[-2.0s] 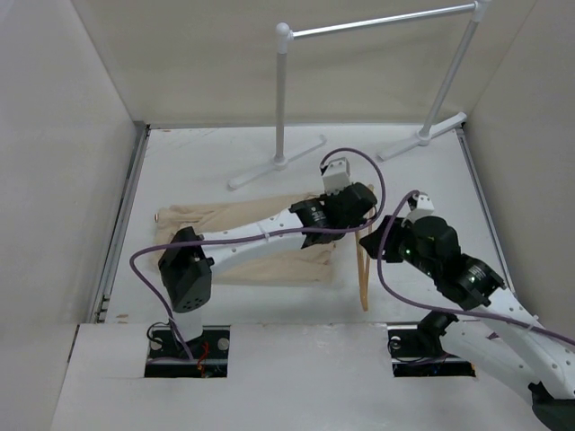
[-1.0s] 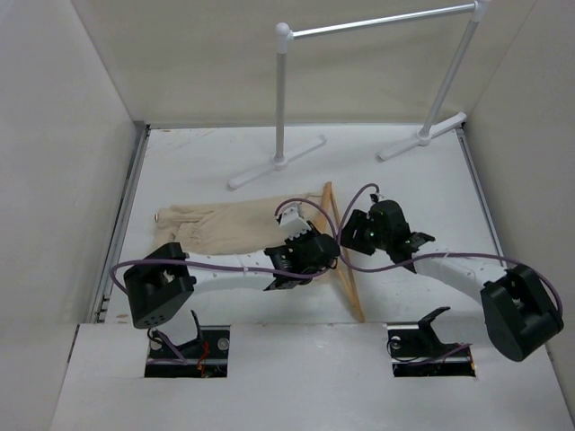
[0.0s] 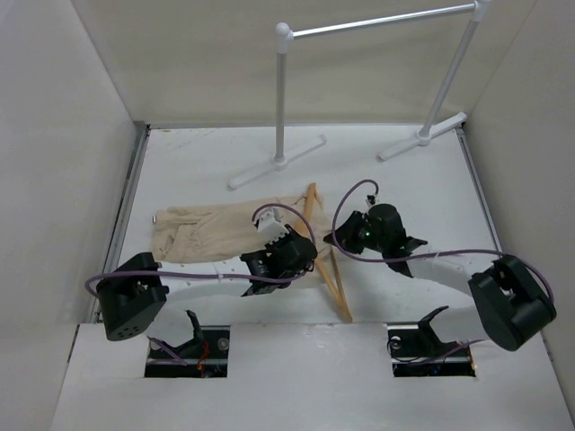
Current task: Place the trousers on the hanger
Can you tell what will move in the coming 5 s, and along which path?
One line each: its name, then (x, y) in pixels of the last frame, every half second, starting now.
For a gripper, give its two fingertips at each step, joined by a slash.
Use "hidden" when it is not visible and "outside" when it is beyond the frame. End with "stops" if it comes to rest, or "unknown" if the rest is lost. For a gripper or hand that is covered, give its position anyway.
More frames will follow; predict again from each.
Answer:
beige trousers: (244, 241) (222, 241) (222, 241) (222, 241) (222, 241) (240, 247) (274, 259) (285, 261) (290, 261) (304, 238) (321, 229)
wooden hanger: (323, 251) (295, 245) (304, 248) (303, 247) (301, 247) (291, 246) (277, 245) (278, 247) (289, 241) (309, 211) (317, 206)
robot's left gripper: (304, 241)/(307, 239) (277, 238)/(281, 235) (286, 240)/(290, 238) (286, 241)/(290, 238) (284, 240)/(287, 238) (272, 235)/(276, 232) (254, 235)/(258, 233) (266, 234)/(270, 232) (279, 220)/(284, 219) (304, 168)/(310, 168) (310, 169)/(316, 169)
robot's right gripper: (325, 239)/(326, 240) (330, 230)/(337, 235) (300, 253)/(311, 257) (294, 246)/(310, 251) (289, 248)/(295, 251) (308, 226)/(308, 226) (345, 223)/(345, 223) (355, 244)/(356, 246) (361, 238)/(376, 248) (360, 219)/(365, 219) (308, 212)/(323, 208)

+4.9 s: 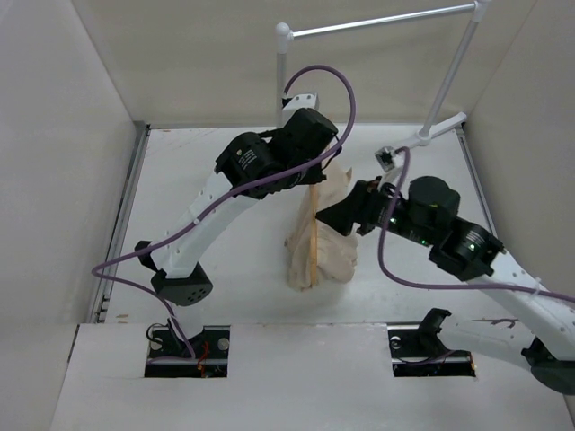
beige trousers: (322, 229) (316, 226) (316, 219) (339, 183) (370, 150) (390, 139) (397, 139) (397, 136) (397, 133) stops
wooden hanger: (317, 207) (313, 201) (319, 181) (351, 130) (392, 85) (415, 66) (416, 72) (415, 77) stops
robot's left gripper: (310, 169)/(316, 169) (308, 167)/(314, 167) (268, 150)/(305, 140) (215, 161)/(248, 146) (224, 224)/(255, 209) (226, 220)/(255, 203) (225, 220)/(254, 202) (226, 220)/(254, 201) (223, 219)/(251, 200) (228, 235)/(258, 219) (245, 252)/(277, 241)
robot's right gripper: (317, 213)/(331, 208) (296, 216)/(301, 215) (300, 205)/(305, 206) (334, 136)/(337, 139) (375, 81)/(378, 85) (394, 73)/(397, 78) (396, 80)/(398, 85) (394, 85)/(399, 95) (410, 81)/(422, 103) (407, 185)/(425, 204) (408, 240)/(427, 262)

